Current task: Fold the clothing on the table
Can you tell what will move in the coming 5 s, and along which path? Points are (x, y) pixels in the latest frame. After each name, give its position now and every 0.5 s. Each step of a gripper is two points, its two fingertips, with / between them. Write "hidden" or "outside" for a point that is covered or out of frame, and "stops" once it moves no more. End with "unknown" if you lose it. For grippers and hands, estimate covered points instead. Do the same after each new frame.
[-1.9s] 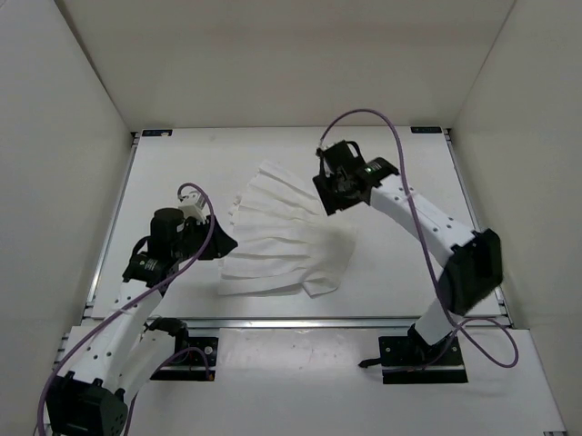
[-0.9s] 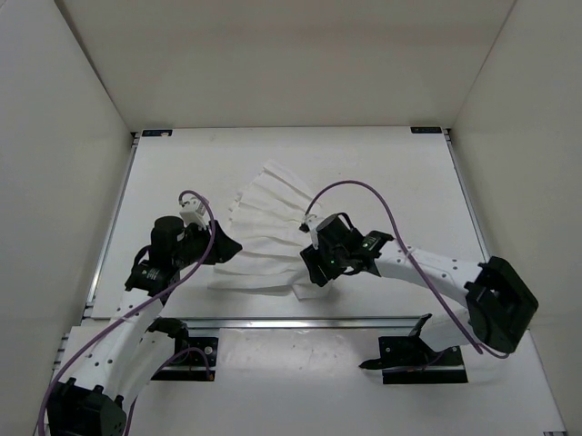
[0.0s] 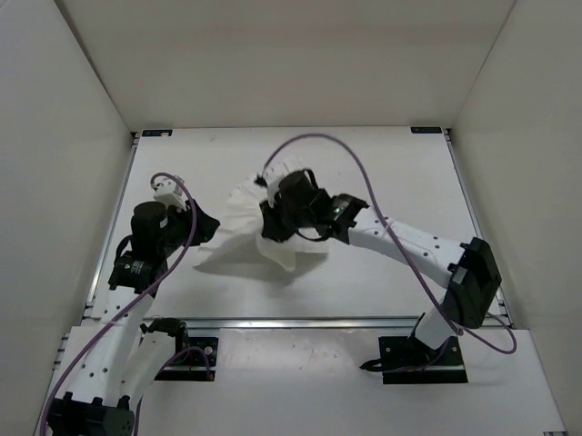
white pleated skirt: (268, 219) (285, 254) (300, 256) (301, 256) (301, 256) (269, 210) (289, 204) (299, 213) (297, 220) (304, 235) (307, 220)
robot's left gripper: (207, 223)/(219, 221) (201, 215)/(215, 213) (241, 255)/(253, 255) (247, 258)/(259, 259) (246, 257)/(257, 257) (227, 243)/(237, 242) (217, 231)/(229, 229) (222, 233)/(232, 231) (220, 235)/(231, 233) (255, 287)/(269, 285) (264, 289)/(279, 284)
robot's right gripper: (264, 235)/(264, 235) (343, 229)/(345, 229) (334, 260)/(340, 258) (333, 265)/(342, 260) (332, 259)/(341, 256) (291, 209)/(291, 209) (359, 162)/(359, 162) (309, 204)/(309, 204) (348, 178)/(348, 178) (355, 262)/(355, 262) (354, 258)/(354, 258)

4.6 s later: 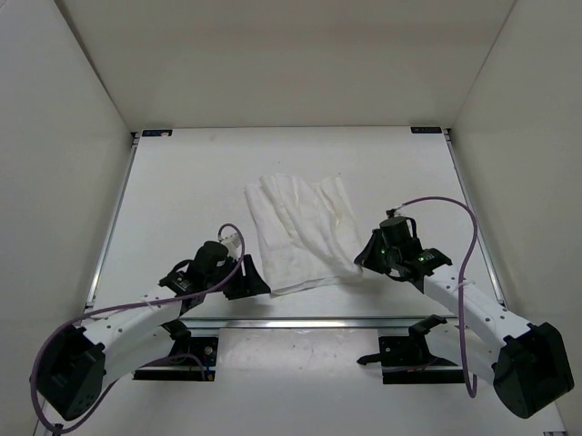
white pleated skirt: (305, 236) (307, 218) (309, 201) (287, 200) (288, 161) (289, 212) (289, 237) (293, 210) (289, 161) (277, 178) (296, 142)
robot's left gripper: (255, 292)/(270, 289) (267, 285)/(279, 281) (266, 202)/(266, 202) (236, 141)/(237, 141) (237, 153)/(238, 153) (230, 275)/(246, 270) (236, 287)/(252, 283) (250, 278)/(250, 278) (240, 131)/(240, 131) (241, 116)/(241, 116) (236, 140)/(236, 140)
robot's right gripper: (356, 261)/(356, 261) (355, 257)/(355, 257) (363, 205)/(363, 205) (348, 137)/(348, 137) (358, 146)/(358, 146) (351, 263)/(364, 266) (352, 280)/(366, 283) (354, 277)/(354, 277) (364, 139)/(364, 139) (339, 139)/(339, 139) (351, 142)/(351, 142)

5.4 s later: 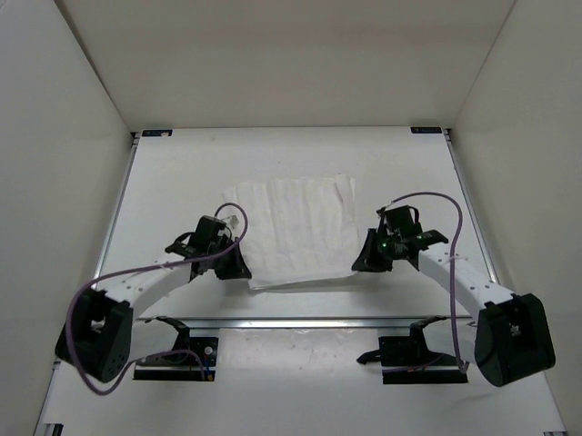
white pleated skirt: (296, 232) (295, 246) (297, 234) (302, 216) (306, 228) (298, 227) (297, 224) (297, 223) (305, 221) (319, 213) (306, 213)
robot's left gripper: (249, 274)/(249, 274) (242, 283)/(242, 283) (243, 254)/(243, 254) (244, 208)/(244, 208) (246, 242)/(246, 242) (240, 215)/(244, 211) (228, 207)/(239, 199) (228, 258)/(243, 250) (246, 248)/(247, 247) (277, 234)/(277, 234) (276, 234)/(276, 234)
robot's right gripper: (354, 266)/(354, 266) (356, 284)/(356, 284) (363, 262)/(363, 262) (356, 214)/(356, 214) (366, 258)/(366, 258) (348, 209)/(352, 211) (354, 197)/(371, 203) (350, 230)/(364, 240) (354, 230)/(354, 230) (363, 191)/(364, 192) (288, 219)/(288, 219)

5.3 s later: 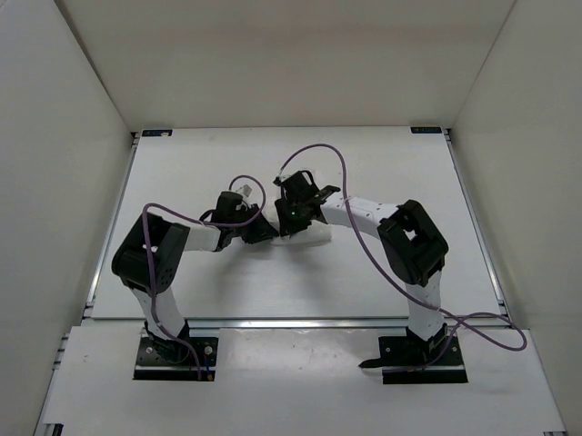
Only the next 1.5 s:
robot's left gripper: (272, 235)/(277, 232) (246, 236)/(258, 229) (231, 239)/(244, 232) (224, 240)/(246, 232)
robot's right gripper: (281, 234)/(284, 233) (293, 194)/(294, 194) (291, 221)/(291, 221) (294, 183)/(299, 183)

